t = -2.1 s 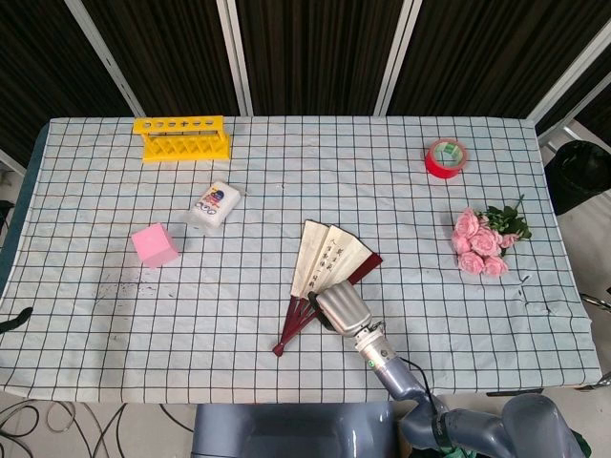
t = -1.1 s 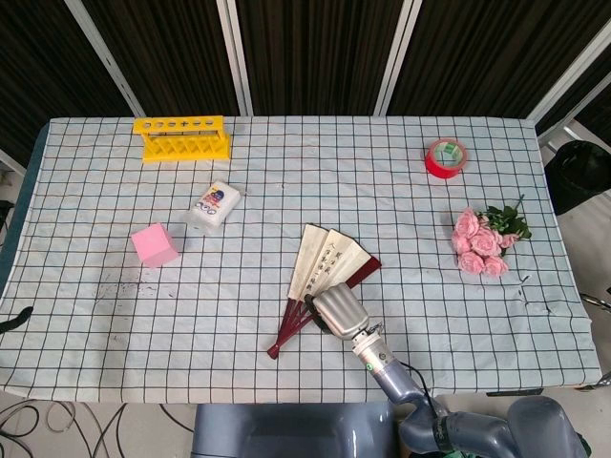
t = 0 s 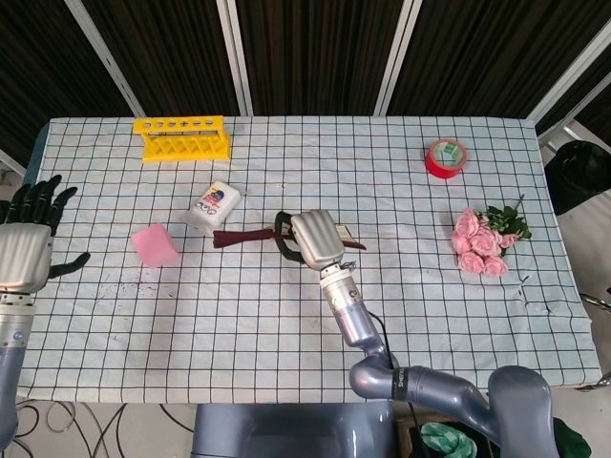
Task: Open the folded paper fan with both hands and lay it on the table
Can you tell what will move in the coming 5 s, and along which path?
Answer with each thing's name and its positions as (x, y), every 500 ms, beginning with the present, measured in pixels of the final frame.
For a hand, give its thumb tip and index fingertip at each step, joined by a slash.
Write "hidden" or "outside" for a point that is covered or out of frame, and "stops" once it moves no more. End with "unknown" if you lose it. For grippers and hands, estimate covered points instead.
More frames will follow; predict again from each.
folding paper fan with dark red ribs: (301, 236) (274, 219) (260, 198) (260, 195) (260, 195) (252, 193) (241, 203) (238, 208) (238, 210) (240, 213) (242, 213)
left robot hand: (89, 255)/(75, 189) (113, 250)/(103, 186) (151, 242)/(146, 190) (182, 228)/(179, 182) (201, 228)/(198, 183) (214, 226)/(210, 182) (227, 227)/(223, 181) (234, 235)/(236, 179) (238, 242)/(244, 185) (242, 247)/(250, 197) (234, 241)/(241, 203)
right robot hand: (279, 239)/(279, 229) (278, 213)/(279, 204) (264, 197)/(266, 188) (263, 192)/(265, 183) (260, 192)/(264, 182) (253, 189)/(257, 180) (241, 196)/(244, 185) (236, 201)/(240, 191) (235, 205)/(240, 193) (236, 207)/(240, 195) (245, 204)/(248, 193)

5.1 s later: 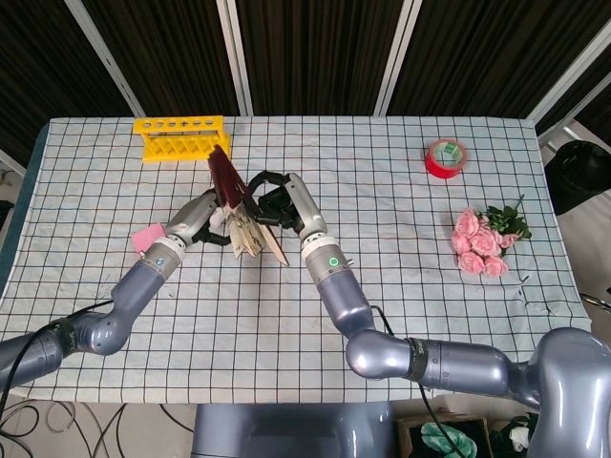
folding paper fan with dark red ribs: (243, 213) (246, 206) (261, 204) (277, 199) (292, 190) (311, 181) (323, 183) (334, 201) (337, 212) (327, 215) (309, 219)
left robot hand: (232, 239)/(239, 204) (219, 216)/(219, 198) (209, 209)/(209, 195) (207, 203)/(207, 191) (205, 197)/(205, 186) (203, 197)/(205, 187) (213, 206)/(213, 194) (224, 220)/(223, 209) (226, 231)/(225, 219) (222, 241)/(223, 228) (214, 258)/(215, 238)
right robot hand: (247, 203)/(250, 192) (271, 199)/(278, 189) (302, 193)/(307, 182) (327, 185)/(331, 176) (352, 183)/(355, 175) (377, 188)/(379, 180) (393, 196)/(396, 188) (406, 217)/(408, 208) (409, 240)/(409, 223) (407, 266)/(409, 227) (405, 285)/(411, 223)

